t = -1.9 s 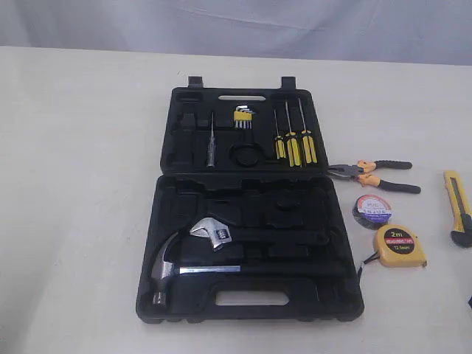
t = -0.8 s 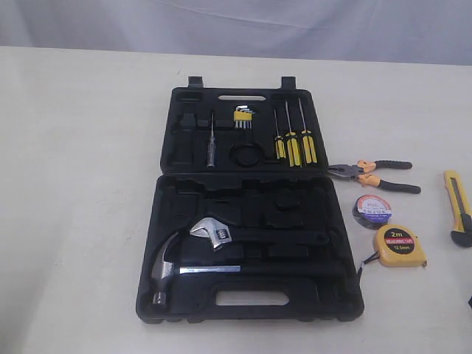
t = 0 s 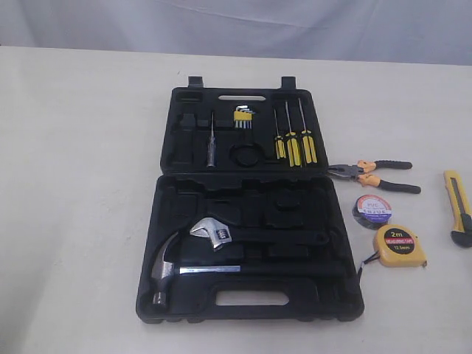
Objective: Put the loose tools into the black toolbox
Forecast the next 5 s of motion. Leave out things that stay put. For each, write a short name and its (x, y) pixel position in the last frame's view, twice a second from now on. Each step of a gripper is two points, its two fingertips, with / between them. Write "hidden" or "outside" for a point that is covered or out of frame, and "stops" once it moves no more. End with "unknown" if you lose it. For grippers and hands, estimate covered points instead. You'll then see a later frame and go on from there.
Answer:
PVC tape roll: (372, 212) (372, 212) (372, 212) (372, 212) (372, 212) (372, 212) (371, 211) (309, 179) (258, 154) hidden hidden
robot's right gripper: outside outside outside (394, 177)/(394, 177) (346, 206)/(387, 204) (351, 205)/(394, 201) (352, 212)/(388, 209) (284, 106)/(321, 98) (243, 164)/(274, 153) (237, 154)/(268, 144) (237, 162)/(267, 151)

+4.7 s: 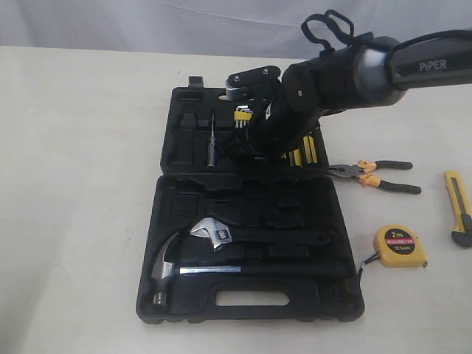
PVC tape roll: hidden hidden hidden (250, 150) hidden (240, 149) stops
robot's right gripper: (238, 161)/(267, 151) (234, 160)/(266, 149) (234, 151)/(267, 139) (258, 139)/(258, 139) (248, 155)/(248, 155) (241, 118)/(242, 118) (238, 119)/(239, 119) (239, 145)/(239, 145) (256, 78)/(257, 78) (407, 159)/(408, 158) (379, 217)/(424, 213)

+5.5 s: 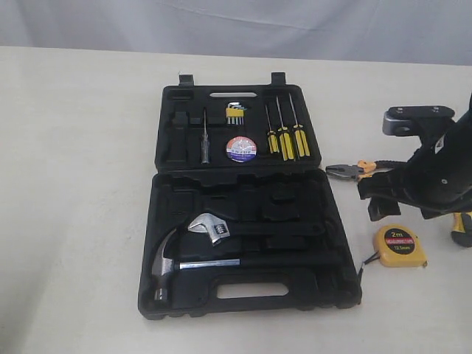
yellow measuring tape: (400, 246) (400, 246) (403, 250) (316, 180) (250, 147) (216, 167) (181, 187) (179, 193) stops
robot's right gripper: (374, 213)/(424, 211) (371, 242)/(419, 240) (374, 243)/(419, 242) (318, 176)/(360, 168) (187, 140)/(233, 131) (157, 174)/(199, 167) (159, 181)/(201, 176) (151, 196)/(193, 187) (154, 197)/(196, 186) (159, 198)/(205, 183) (169, 170)/(188, 163)

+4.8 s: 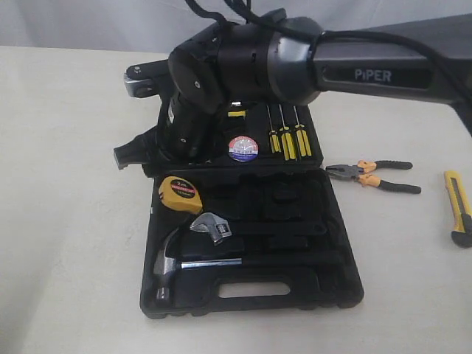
robot's right gripper: (154, 173)/(197, 160) (160, 194)/(161, 194) (156, 190)/(157, 190) (156, 176)/(157, 176) (163, 189)/(163, 189) (193, 186)/(193, 186) (272, 93)/(272, 93) (422, 115)/(422, 115) (419, 161)/(419, 161) (359, 166)/(385, 149) (355, 183)/(380, 167)

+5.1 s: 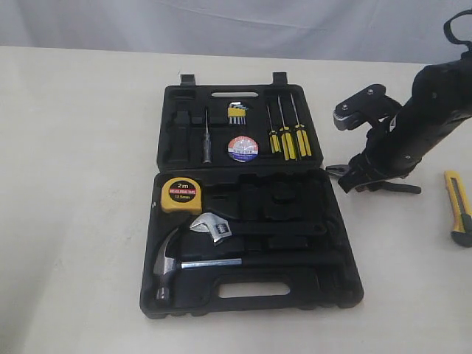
orange and black pliers: (375, 176) (375, 176) (375, 176) (375, 176) (375, 174) (376, 166) (339, 152) (322, 142) (321, 155) (301, 174) (290, 185)
robot's right gripper: (356, 185)/(381, 169) (369, 183)/(390, 162) (360, 166)/(375, 147) (349, 183)/(366, 157) (339, 181)/(353, 157) (339, 173)/(349, 157) (327, 122)/(341, 105) (316, 100)/(330, 78) (298, 135)/(310, 114) (289, 168)/(299, 149) (260, 177)/(271, 161)

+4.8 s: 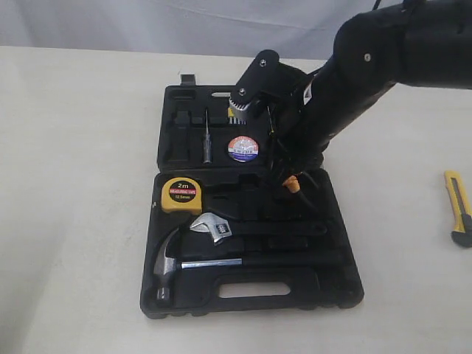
orange and black pliers: (294, 183) (284, 188) (274, 194) (265, 198) stops
yellow utility knife: (459, 209) (459, 209) (459, 209) (459, 209) (459, 209) (459, 209) (392, 173) (309, 129) (226, 84) (195, 115) (184, 129)
robot's right gripper: (272, 169)/(283, 152) (257, 195)/(257, 194) (250, 204)/(261, 189) (271, 141)/(293, 118) (451, 148)/outside (440, 191)/outside (449, 208)/(470, 211) (369, 159)/(388, 159) (216, 83)/(236, 81) (159, 122)/(178, 120) (176, 124)/(193, 122)

